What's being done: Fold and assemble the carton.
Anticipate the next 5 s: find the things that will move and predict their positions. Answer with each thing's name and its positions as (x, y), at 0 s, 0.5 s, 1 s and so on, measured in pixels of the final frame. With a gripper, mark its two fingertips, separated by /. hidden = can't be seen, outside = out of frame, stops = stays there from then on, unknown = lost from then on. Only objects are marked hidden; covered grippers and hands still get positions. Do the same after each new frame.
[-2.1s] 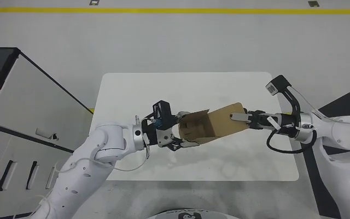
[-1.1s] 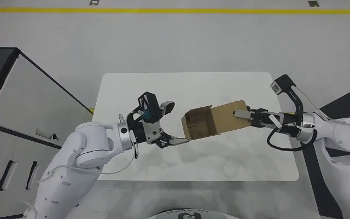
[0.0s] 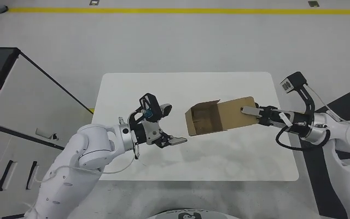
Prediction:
brown cardboard carton: (219, 117) (220, 114) (220, 110) (219, 104) (215, 102) (213, 101) (210, 100) (207, 102) (205, 102) (203, 103) (202, 103)
left gripper: (187, 140)/(171, 106) (186, 143)/(173, 110) (185, 141)/(173, 110) (181, 132)/(170, 102) (186, 134)/(175, 102) (190, 132)/(179, 100) (193, 131)/(182, 98) (192, 129)/(182, 96) (192, 126)/(183, 96) (192, 124)/(183, 98) (192, 123)/(184, 99)
right gripper: (241, 109)/(242, 112) (244, 107)/(246, 110) (247, 103)/(248, 107) (249, 98)/(250, 102) (245, 97)/(246, 101) (242, 96)/(243, 100) (239, 96)/(240, 100) (236, 98)/(237, 102) (233, 99)/(234, 102) (230, 99)/(232, 103) (229, 100)/(231, 103)

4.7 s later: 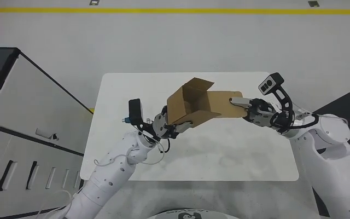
brown cardboard carton: (202, 103) (202, 103) (202, 105) (202, 109) (205, 115) (207, 121) (209, 123) (209, 124) (209, 124) (209, 124) (207, 122)
left gripper: (192, 123)/(184, 99) (192, 123)/(183, 99) (189, 125)/(181, 100) (188, 128)/(181, 103) (189, 133)/(183, 106) (191, 138)/(184, 109) (192, 140)/(186, 110) (194, 141)/(186, 111) (194, 139)/(186, 109) stops
right gripper: (229, 100)/(231, 103) (232, 97)/(231, 107) (245, 90)/(234, 109) (256, 86)/(241, 103) (249, 88)/(242, 99) (241, 89)/(243, 95) (231, 89)/(234, 93) (215, 91)/(219, 94) (206, 102)/(210, 103) (202, 106)/(206, 107) (201, 108)/(205, 108)

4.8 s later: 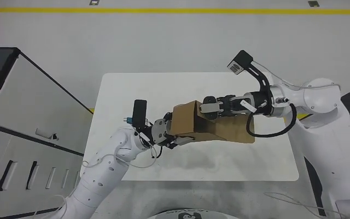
brown cardboard carton: (208, 124) (204, 119) (200, 114) (198, 114) (197, 118) (200, 122) (200, 122) (200, 123) stops
left gripper: (195, 139)/(187, 109) (190, 134)/(182, 107) (186, 130)/(177, 104) (182, 130)/(174, 104) (180, 135)/(172, 109) (184, 139)/(176, 112) (183, 139)/(176, 112) (184, 141)/(176, 113) stops
right gripper: (199, 108)/(203, 108) (205, 108)/(209, 108) (210, 108)/(214, 108) (214, 106)/(218, 106) (212, 107)/(217, 107) (205, 122)/(210, 118) (193, 132)/(196, 126) (188, 130)/(191, 124) (185, 130)/(188, 124) (183, 132)/(186, 125) (186, 125)/(190, 119)

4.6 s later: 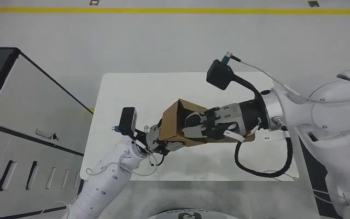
right gripper: (182, 132)/(185, 125) (187, 124)/(191, 117) (192, 115)/(196, 109) (196, 108)/(200, 103) (195, 106)/(199, 101) (194, 103)/(199, 99) (193, 102)/(198, 98) (192, 102)/(196, 98) (191, 101)/(195, 98) (205, 87)/(206, 86) (223, 69)/(220, 71)

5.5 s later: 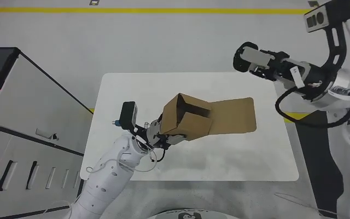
brown cardboard carton: (206, 117) (206, 115) (206, 114) (203, 113) (200, 115) (199, 116) (199, 116) (199, 116) (199, 117) (200, 120) (198, 124)
left gripper: (186, 136)/(177, 109) (186, 135)/(177, 108) (185, 134)/(176, 107) (183, 134)/(174, 107) (183, 135)/(174, 108) (183, 136)/(173, 109) (182, 137)/(173, 109) (181, 137)/(172, 109) (182, 139)/(172, 111) (186, 142)/(176, 113) (191, 146)/(181, 116)
right gripper: (241, 51)/(235, 56) (251, 66)/(240, 79) (258, 89)/(244, 107) (253, 101)/(239, 114) (237, 105)/(232, 112) (237, 107)/(231, 111) (253, 107)/(233, 112) (265, 107)/(238, 112) (258, 106)/(245, 110) (242, 104)/(244, 107) (229, 102)/(232, 105)

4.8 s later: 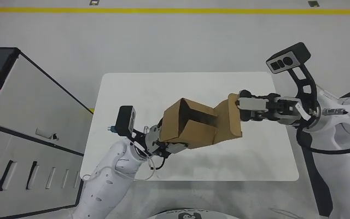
brown cardboard carton: (200, 122) (195, 126) (193, 125) (193, 123) (193, 123) (194, 124) (195, 123) (196, 122) stops
left gripper: (188, 145)/(178, 115) (194, 148)/(185, 117) (195, 147)/(185, 116) (195, 146)/(186, 115) (195, 145)/(186, 114) (196, 145)/(187, 114) (196, 145)/(187, 114) (197, 143)/(188, 113) stops
right gripper: (236, 103)/(239, 106) (218, 102)/(223, 103) (210, 106)/(214, 106) (208, 105)/(213, 105) (203, 103)/(208, 102) (200, 104)/(205, 102) (199, 105)/(204, 103) (199, 113)/(203, 107) (196, 112)/(201, 105) (194, 108)/(199, 101) (192, 107)/(196, 100)

